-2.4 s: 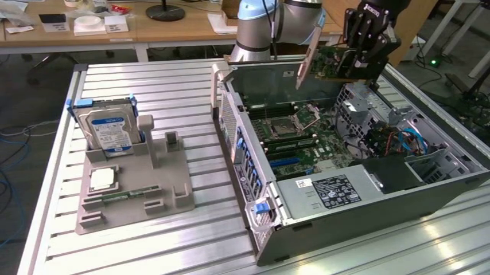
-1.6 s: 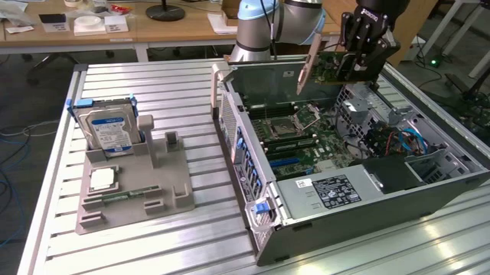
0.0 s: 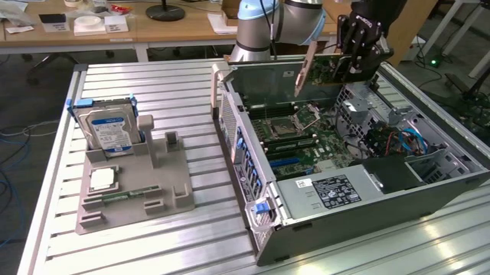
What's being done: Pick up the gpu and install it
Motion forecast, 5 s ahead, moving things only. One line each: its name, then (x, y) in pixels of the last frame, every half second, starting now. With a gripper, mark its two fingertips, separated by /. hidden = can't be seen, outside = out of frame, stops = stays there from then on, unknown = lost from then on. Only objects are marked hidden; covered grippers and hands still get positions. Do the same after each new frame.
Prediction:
green graphics card: (338, 69) (336, 71) (334, 73) (332, 75) (330, 77) (328, 79) (326, 82) (324, 85) (322, 88) (322, 90) (321, 95)
gripper: (341, 75)/(345, 81) (337, 78)/(342, 83) (336, 80)/(340, 85) (332, 81)/(337, 87) (330, 83)/(335, 89) (329, 85)/(333, 91) (328, 87)/(332, 93) (324, 89)/(328, 95) (324, 92)/(327, 99) (323, 96)/(327, 102) (322, 99)/(326, 105)

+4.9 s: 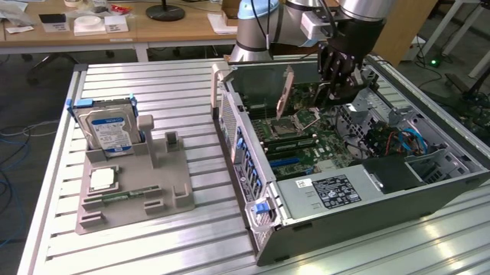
green graphics card: (321, 94) (320, 97) (319, 99) (318, 100) (317, 102) (316, 104) (316, 104) (314, 107) (312, 110) (311, 113) (309, 116)
gripper: (322, 98)/(326, 105) (322, 102)/(326, 108) (321, 103)/(325, 110) (320, 105)/(324, 111) (319, 107)/(323, 114) (318, 108)/(322, 115) (318, 109)/(321, 116) (316, 112)/(320, 118) (315, 115)/(319, 122) (315, 118)/(318, 124) (314, 121)/(317, 127)

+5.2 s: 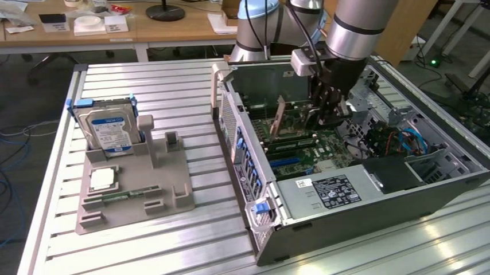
green graphics card: (309, 118) (307, 119) (306, 120) (305, 121) (303, 123) (301, 125) (300, 126) (299, 128) (298, 129) (295, 131) (294, 133)
gripper: (313, 122)/(317, 128) (311, 124)/(315, 130) (310, 124)/(314, 131) (309, 125)/(312, 131) (307, 127)/(311, 133) (306, 129)/(310, 135) (304, 130)/(307, 137) (303, 131)/(306, 137) (302, 133)/(305, 140) (299, 135)/(302, 142) (298, 138)/(301, 145)

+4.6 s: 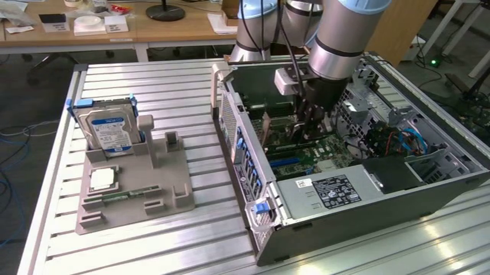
green graphics card: (295, 131) (294, 134) (293, 136) (293, 139) (292, 141) (290, 143) (289, 144) (289, 145) stops
gripper: (299, 136)/(302, 142) (297, 138)/(300, 145) (295, 141)/(298, 147) (296, 144)/(299, 150) (295, 146)/(298, 152) (293, 148)/(296, 154) (292, 149)/(295, 156) (291, 150)/(294, 157) stops

